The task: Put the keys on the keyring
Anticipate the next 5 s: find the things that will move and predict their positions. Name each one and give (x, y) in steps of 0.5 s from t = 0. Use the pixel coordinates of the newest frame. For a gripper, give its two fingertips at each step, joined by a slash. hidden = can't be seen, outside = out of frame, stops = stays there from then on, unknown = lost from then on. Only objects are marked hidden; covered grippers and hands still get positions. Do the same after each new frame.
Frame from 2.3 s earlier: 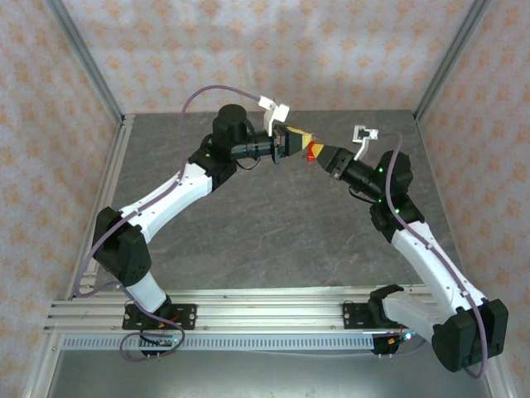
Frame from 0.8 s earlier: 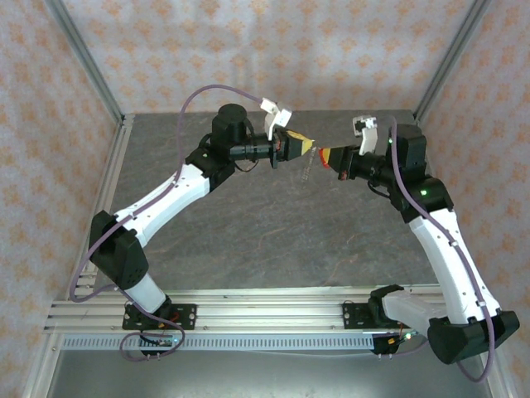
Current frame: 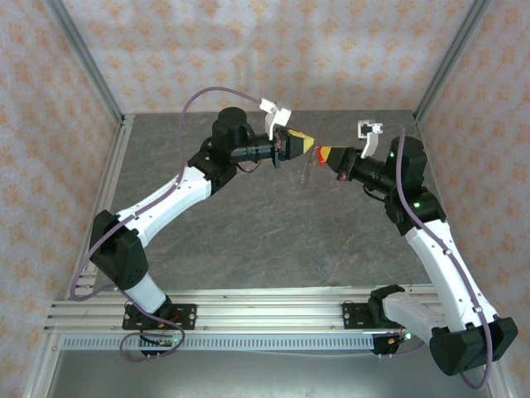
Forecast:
robot's left gripper: (311, 139)/(311, 140) (311, 140)/(311, 140) (311, 140)/(311, 140) (311, 140)/(311, 140) (311, 139)/(311, 139) (308, 133)/(312, 138) (300, 119)/(305, 131) (302, 129)/(304, 138) (308, 135)/(308, 143) (311, 142)/(311, 142) (313, 141)/(313, 141)
robot's right gripper: (324, 150)/(324, 150) (322, 149)/(326, 149) (329, 139)/(335, 139) (321, 138)/(325, 138) (315, 140)/(315, 140) (319, 141)/(319, 141) (319, 134)/(319, 134) (314, 137)/(314, 137) (312, 138)/(312, 138) (311, 136)/(311, 136) (326, 123)/(330, 122)

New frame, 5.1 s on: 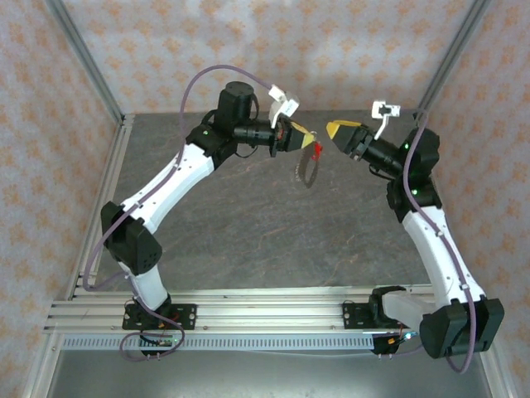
key with red tag: (317, 149) (316, 128) (317, 128) (316, 128) (317, 128) (319, 128) (319, 127) (311, 134) stops
metal keyring holder plate: (308, 163) (306, 148) (310, 144) (311, 139) (311, 143) (311, 149) (310, 145) (305, 144) (310, 144) (308, 148) (303, 146)
robot's left gripper: (312, 137)/(312, 137) (311, 116)/(311, 116) (312, 115)/(312, 115) (312, 116)/(312, 116) (313, 118)/(313, 118) (313, 117)/(313, 117) (313, 117)/(313, 117) (313, 116)/(313, 116) (313, 117)/(313, 117) (311, 117)/(311, 117) (309, 113)/(309, 113)
robot's right gripper: (329, 125)/(334, 124) (320, 136)/(324, 135) (319, 134)/(325, 131) (315, 129)/(320, 127) (324, 128)/(329, 125) (318, 131)/(322, 129) (315, 131)/(317, 130) (311, 135)/(311, 135) (301, 143)/(301, 142) (335, 142)/(340, 138) (320, 118)/(324, 118)

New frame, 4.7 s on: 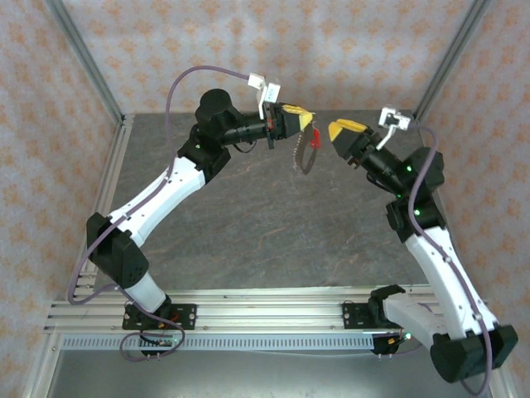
key with red tag: (316, 137) (308, 133) (312, 133) (315, 133) (312, 134) (309, 134) (304, 140) (308, 146) (304, 148) (305, 148) (312, 146)
metal keyring holder plate: (306, 149) (301, 143) (303, 145) (311, 147) (308, 150) (303, 145) (296, 148) (300, 157) stops
robot's left gripper: (310, 114)/(310, 114) (309, 113)/(309, 113) (309, 113)/(309, 113) (309, 113)/(309, 113) (309, 113)/(309, 113) (296, 104)/(300, 110) (297, 107)/(300, 118) (298, 121)/(300, 130) (303, 126)/(304, 134) (309, 129)/(309, 133) (310, 130)/(310, 130)
robot's right gripper: (332, 125)/(337, 122) (323, 115)/(327, 114) (323, 115)/(326, 114) (316, 118)/(318, 117) (315, 116)/(315, 116) (317, 114)/(317, 114) (310, 123)/(310, 123) (309, 128)/(309, 128) (309, 131)/(309, 131) (310, 130)/(310, 130) (311, 126)/(313, 125)

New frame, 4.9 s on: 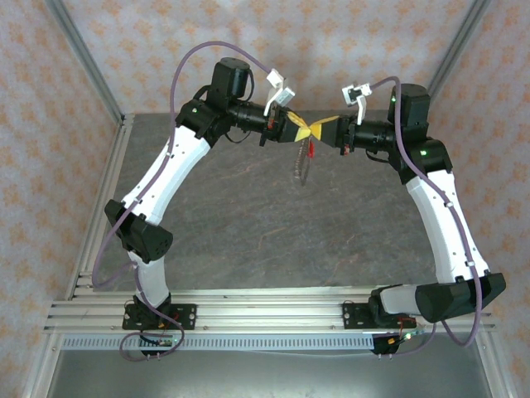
key with red tag: (311, 147) (313, 139) (314, 128) (314, 122) (315, 121) (315, 123) (316, 125) (317, 125) stops
metal keyring holder plate: (302, 162) (304, 153) (306, 143) (306, 138) (305, 138) (305, 138) (305, 139) (308, 140) (313, 141) (311, 143) (308, 147)
robot's left gripper: (309, 131)/(309, 131) (312, 128)/(312, 128) (309, 107)/(309, 107) (310, 103)/(310, 103) (311, 103)/(311, 103) (311, 106)/(312, 106) (312, 106)/(312, 106) (312, 106)/(312, 106) (311, 109)/(311, 109) (310, 114)/(310, 114) (310, 117)/(310, 117)
robot's right gripper: (311, 128)/(311, 128) (332, 125)/(338, 123) (336, 123)/(343, 123) (316, 129)/(323, 127) (310, 126)/(318, 123) (316, 127)/(319, 126) (317, 127)/(317, 127) (312, 125)/(312, 125) (318, 128)/(318, 128) (322, 129)/(322, 129) (318, 123)/(318, 123)

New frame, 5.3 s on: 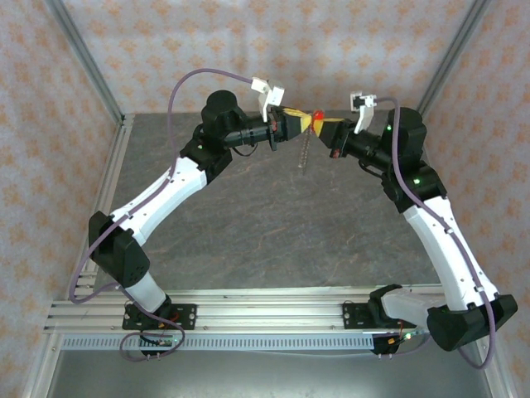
key with red tag: (317, 119) (325, 128) (319, 125) (325, 121) (321, 130) (304, 138) (284, 156) (286, 197) (289, 222) (291, 227) (291, 228)
metal keyring holder plate: (306, 148) (310, 151) (309, 148) (313, 143) (314, 150) (302, 154) (277, 165) (268, 188) (271, 197) stops
robot's left gripper: (309, 117)/(309, 117) (312, 119)/(312, 120) (312, 118)/(312, 118) (313, 119)/(313, 119) (304, 111)/(313, 120) (256, 102)/(279, 112) (245, 114)/(269, 120) (245, 124)/(269, 129) (242, 125)/(266, 130) (242, 129)/(266, 133) (188, 148)/(222, 149)
robot's right gripper: (317, 123)/(317, 123) (327, 131)/(327, 131) (319, 130)/(319, 130) (326, 126)/(326, 126) (324, 127)/(324, 127) (311, 144)/(311, 144) (280, 142)/(280, 142) (289, 211)/(289, 211) (289, 220)/(289, 220) (290, 221)/(306, 226) (336, 160)/(364, 170)

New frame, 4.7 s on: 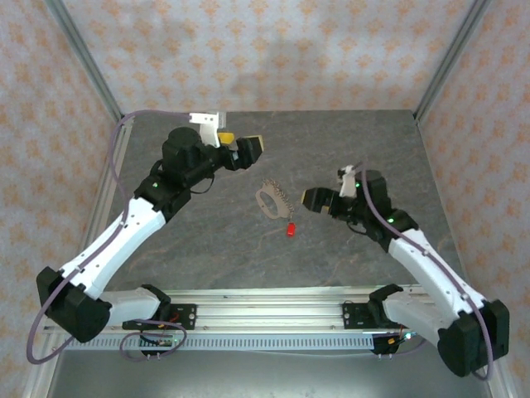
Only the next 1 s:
robot's left gripper: (233, 134)/(259, 138) (157, 166)/(191, 162) (146, 195)/(176, 188)
robot's right gripper: (304, 197)/(323, 202) (357, 160)/(386, 172) (371, 182)/(399, 193)

